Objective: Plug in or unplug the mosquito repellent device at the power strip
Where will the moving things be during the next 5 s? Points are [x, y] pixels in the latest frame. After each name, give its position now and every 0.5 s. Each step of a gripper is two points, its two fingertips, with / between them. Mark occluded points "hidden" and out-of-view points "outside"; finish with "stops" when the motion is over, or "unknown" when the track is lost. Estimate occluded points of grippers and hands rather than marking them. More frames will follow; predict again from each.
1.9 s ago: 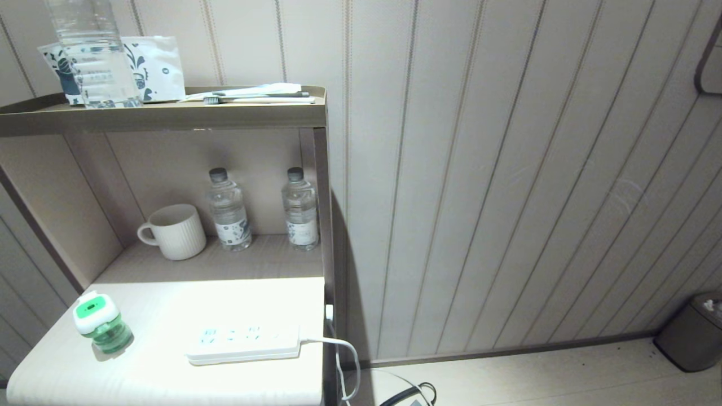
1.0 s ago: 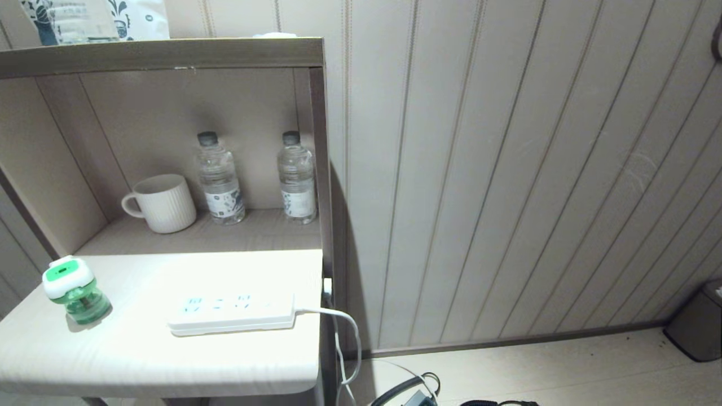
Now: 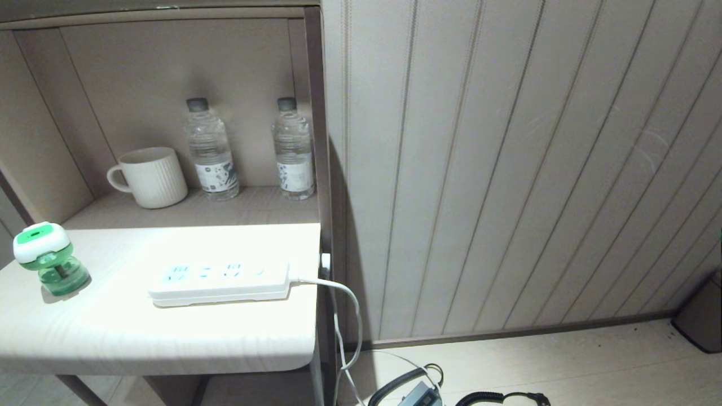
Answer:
green and white mosquito repellent device: [51, 259] [51, 259] [51, 259] [51, 259] [51, 259] [51, 259] [51, 259] [51, 259] [51, 259] [55, 253] [69, 244]
robot's left gripper: outside outside outside outside outside [9, 254]/[89, 197] [34, 278]/[116, 219] [7, 291]/[99, 231] [3, 271]/[91, 216] [34, 254]/[111, 205] [58, 241]/[128, 198]

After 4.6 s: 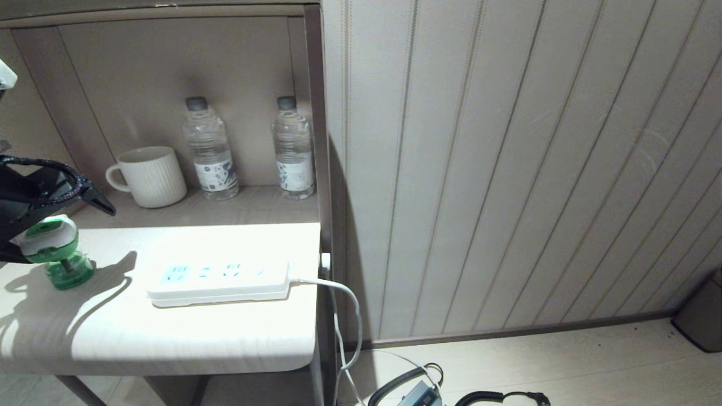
green and white mosquito repellent device: [56, 251] [71, 242] stops
robot's left gripper: [40, 250]/[115, 203] [59, 241]/[129, 200] [48, 249]/[125, 212] [26, 250]/[108, 214] [10, 253]/[96, 215] [16, 260]/[103, 225] outside/[92, 232] outside/[78, 236] outside/[73, 240] outside/[74, 238] outside/[85, 208]

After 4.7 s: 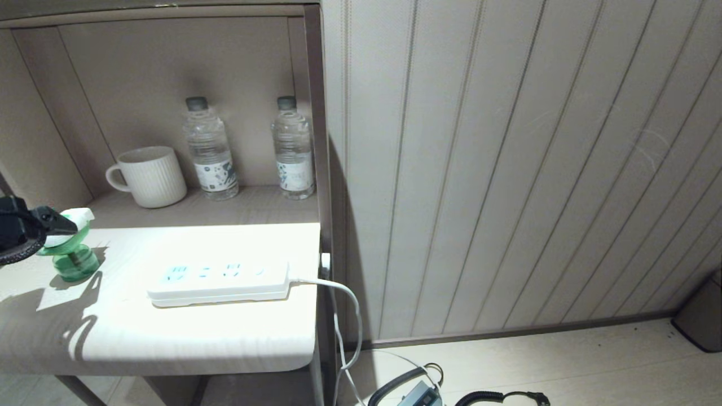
green and white mosquito repellent device: [68, 245] [68, 245] [68, 245] [66, 245] [62, 245] [62, 245] [62, 245] [51, 245] [47, 244] [48, 240] [47, 231]
robot's left gripper: outside/[77, 219] [6, 229]/[91, 208] [22, 229]/[104, 215] [3, 226]/[90, 215] [2, 231]/[87, 220] outside/[83, 212] [6, 225]/[88, 214] [24, 222]/[77, 215] [32, 224]/[74, 218] [43, 214]/[85, 208] [37, 200]/[79, 191]

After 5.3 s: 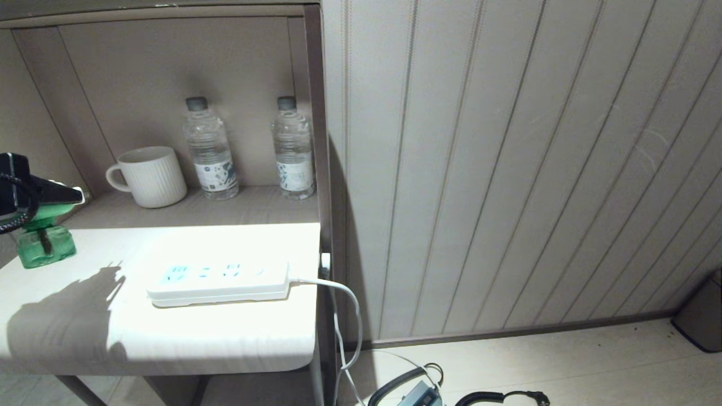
green and white mosquito repellent device: [43, 221] [34, 238] [69, 255] [93, 277] [112, 277] [113, 276] [95, 287] [78, 298] [74, 300] [68, 311] [109, 322]
white power strip: [219, 280] [219, 280] [219, 280] [219, 280] [219, 280] [219, 280] [219, 280] [219, 280] [223, 291] [235, 320] [235, 323]
robot's left gripper: [36, 196]/[79, 187] [37, 221]/[84, 213] [84, 241]/[128, 234] [103, 261]/[147, 256] [121, 264]/[165, 259] [118, 255]/[162, 248] [101, 264]/[147, 256] [93, 277]/[140, 268] [91, 278]/[138, 269] [86, 290]/[134, 281] [117, 311]/[165, 300]

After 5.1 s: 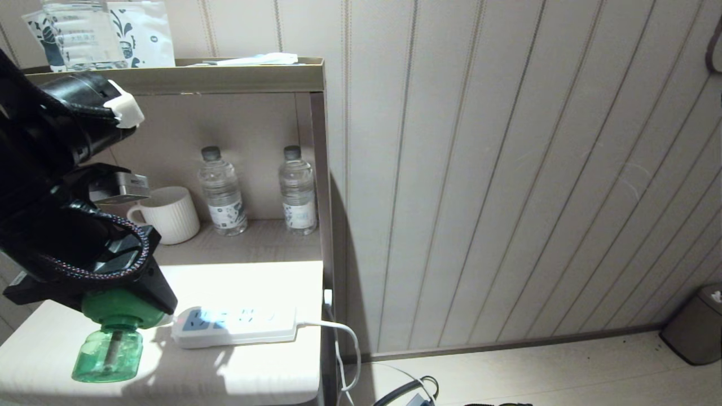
green and white mosquito repellent device: [120, 325] [157, 315] [166, 312] [173, 310] stops
robot's left gripper: [126, 311]/[173, 301] [160, 306]/[203, 297] [164, 304]/[206, 297] [169, 301]/[210, 294] [169, 304]/[210, 297] [170, 303]/[211, 297] [165, 301]/[206, 294] [169, 299]/[209, 293] [171, 296]/[210, 290] [174, 299]/[214, 292] [172, 302]/[213, 296]

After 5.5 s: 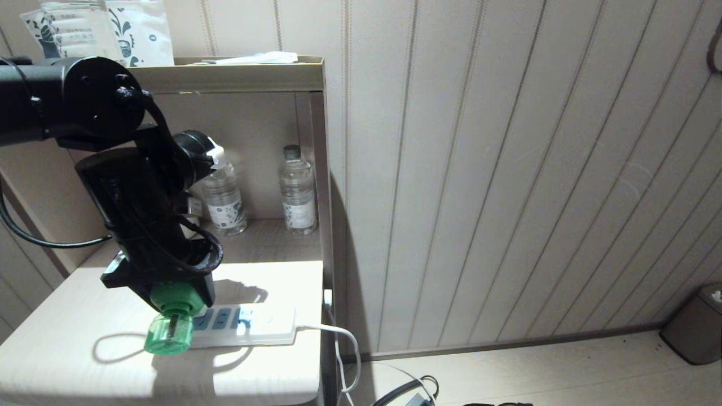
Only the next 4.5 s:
robot's left gripper: [171, 303]/[211, 296] [171, 305]/[211, 299] [172, 305]/[212, 299] [175, 305]/[214, 299] [174, 303]/[214, 298] [173, 300]/[212, 296] [171, 302]/[210, 299] [173, 304]/[212, 300] [183, 304]/[219, 301] [190, 305]/[226, 302]

